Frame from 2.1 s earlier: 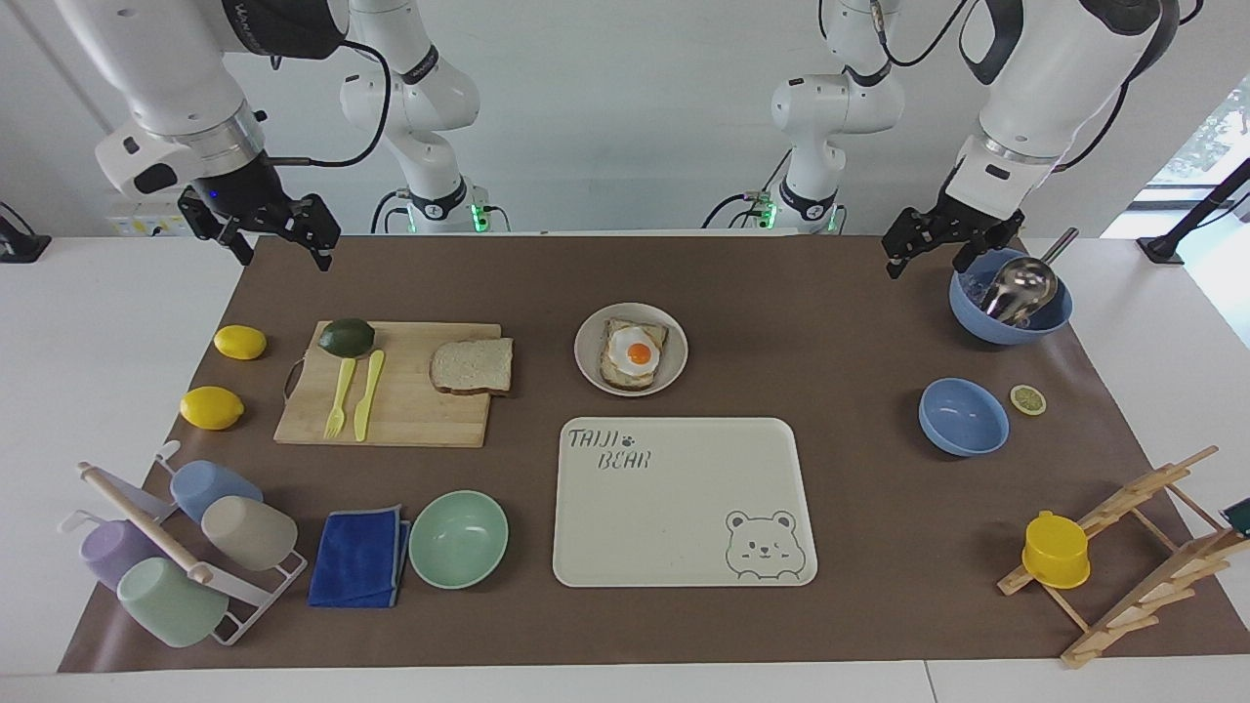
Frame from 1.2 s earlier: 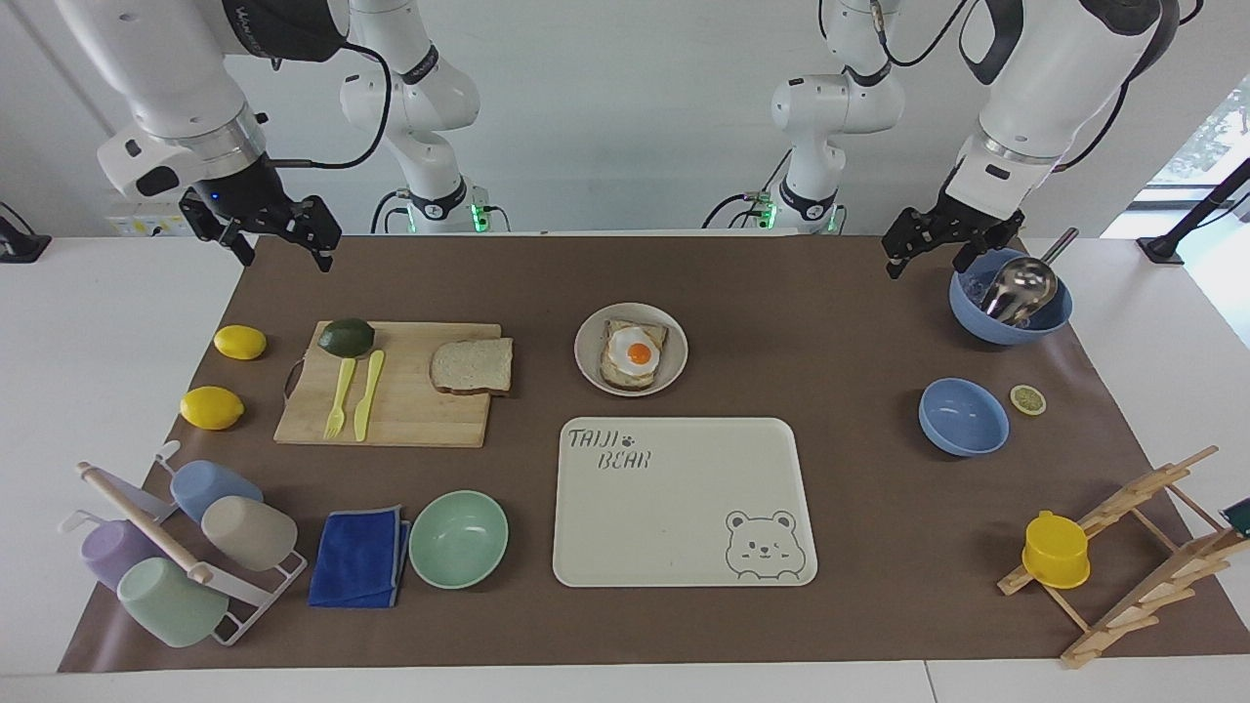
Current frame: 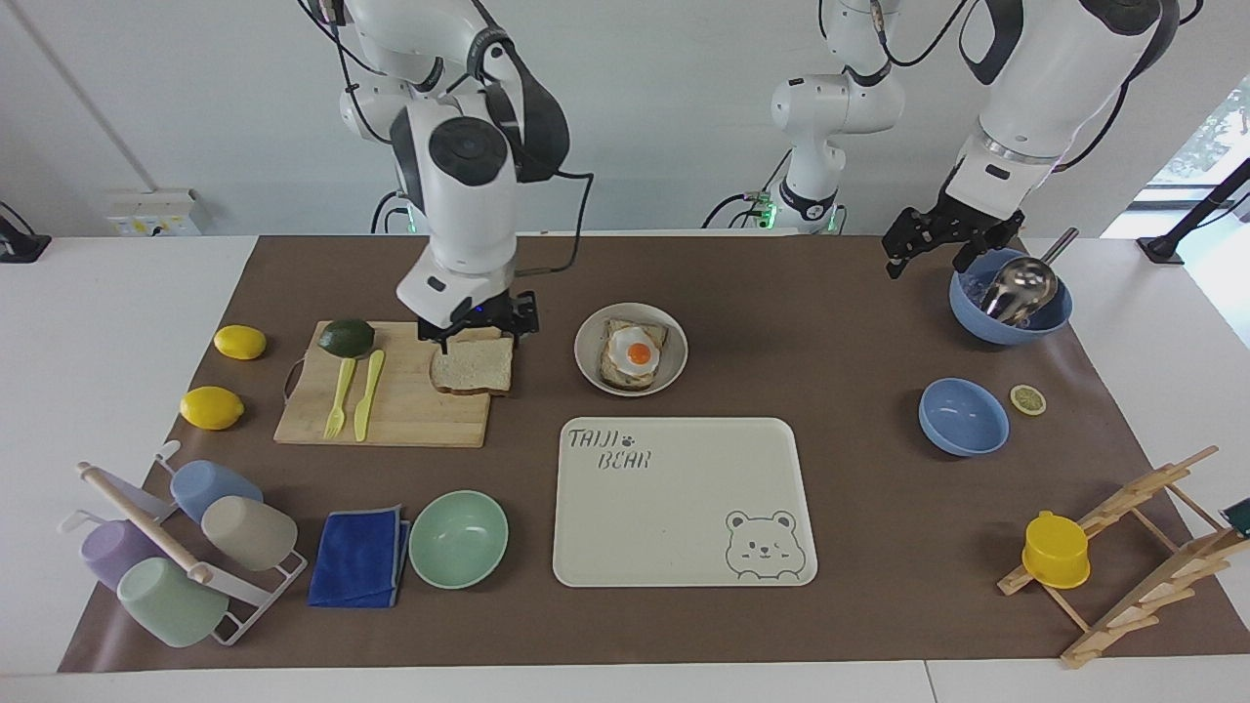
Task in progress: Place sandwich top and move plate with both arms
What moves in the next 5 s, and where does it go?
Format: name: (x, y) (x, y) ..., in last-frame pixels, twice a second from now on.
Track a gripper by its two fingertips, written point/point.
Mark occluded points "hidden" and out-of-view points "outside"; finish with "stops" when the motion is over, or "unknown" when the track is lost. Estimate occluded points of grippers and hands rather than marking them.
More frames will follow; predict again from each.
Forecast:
plain bread slice: (471, 365) (471, 365) (471, 365) (471, 365) (471, 365) (471, 365) (468, 367) (508, 365) (590, 346) (618, 351) (626, 352)
robot's right gripper: (453, 352)/(517, 348) (502, 379)/(556, 378) (485, 377)/(535, 376) (478, 372)/(527, 372) (473, 364)/(521, 364) (468, 359)/(513, 359) (481, 360)/(502, 359) (522, 348)/(529, 348) (599, 325)/(604, 325) (626, 330)/(632, 329) (640, 331)/(650, 330)

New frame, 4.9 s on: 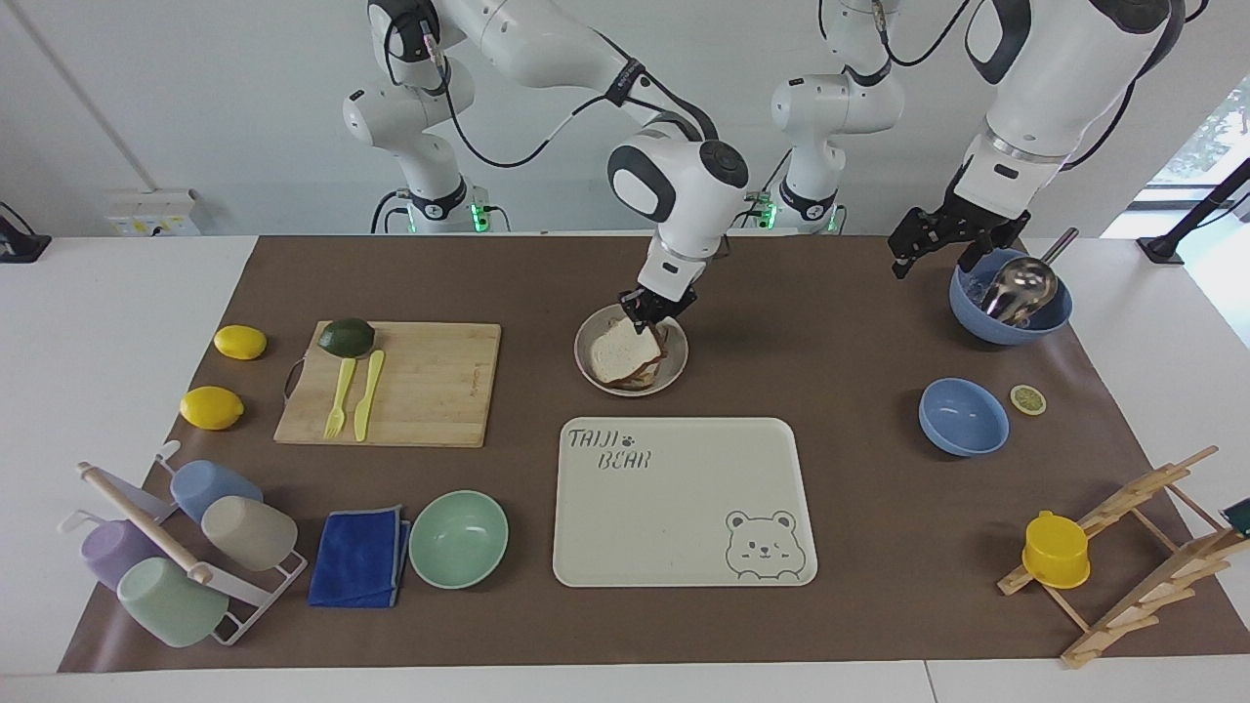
robot's left gripper: (903, 273)/(963, 266) (902, 272)/(963, 265) (883, 280)/(942, 274) (792, 308)/(847, 306) (695, 323)/(744, 323) (671, 331)/(710, 332) (672, 340)/(696, 342) (674, 343)/(693, 344) (680, 346)/(683, 346) stops
robot's right gripper: (639, 331)/(646, 330) (636, 329)/(680, 322) (516, 345)/(576, 350) (409, 303)/(476, 310) (332, 265)/(401, 270) (272, 296)/(342, 295) (308, 282)/(376, 278) (320, 270)/(387, 265) (311, 268)/(379, 265) (288, 274)/(357, 273) (288, 274)/(356, 273)

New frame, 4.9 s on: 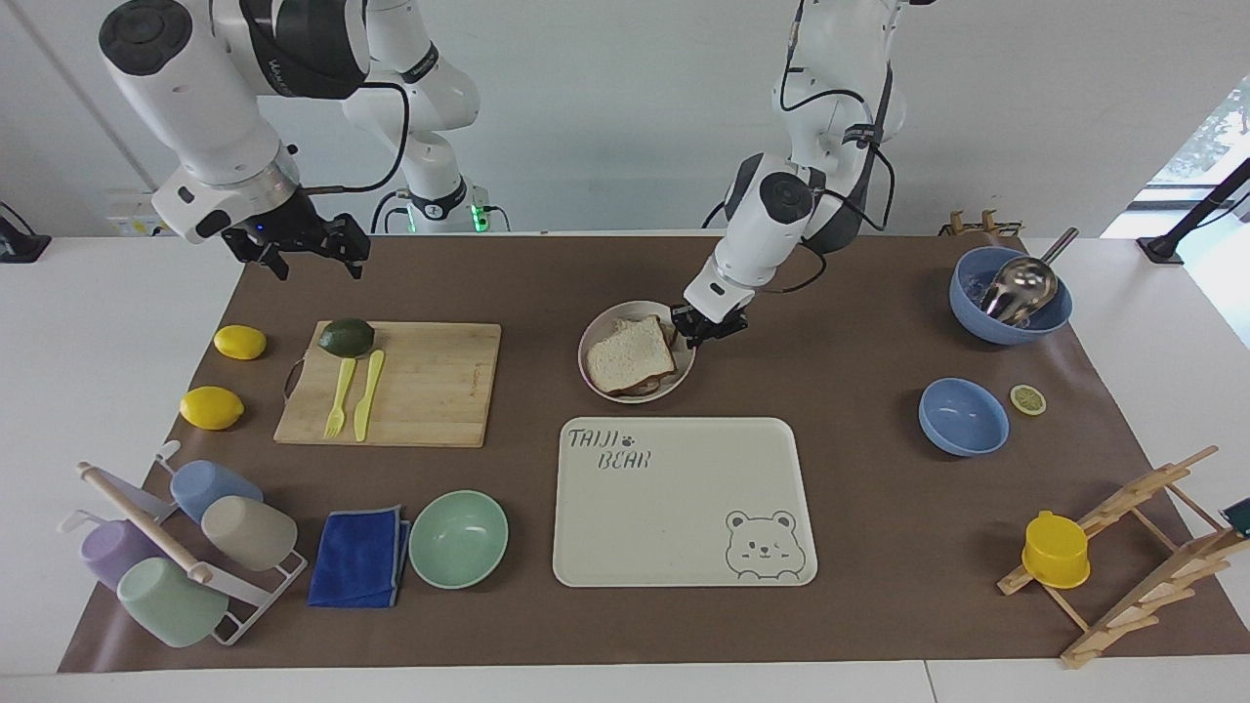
plain bread slice: (631, 355) (647, 378) (659, 433) (669, 491) (673, 504) stops
round white plate: (637, 351) (650, 372) (661, 425) (668, 483) (671, 497) stops
toast with fried egg: (637, 357) (650, 378) (661, 431) (668, 487) (671, 500) stops
robot's left gripper: (689, 345)/(691, 345) (699, 352)/(701, 353) (719, 418)/(721, 418) (734, 471)/(736, 471) (734, 480)/(736, 479) (754, 489)/(789, 484) (862, 427)/(912, 419) (919, 319)/(978, 308) (927, 219)/(989, 210) (913, 245)/(974, 236) (914, 281)/(976, 273)

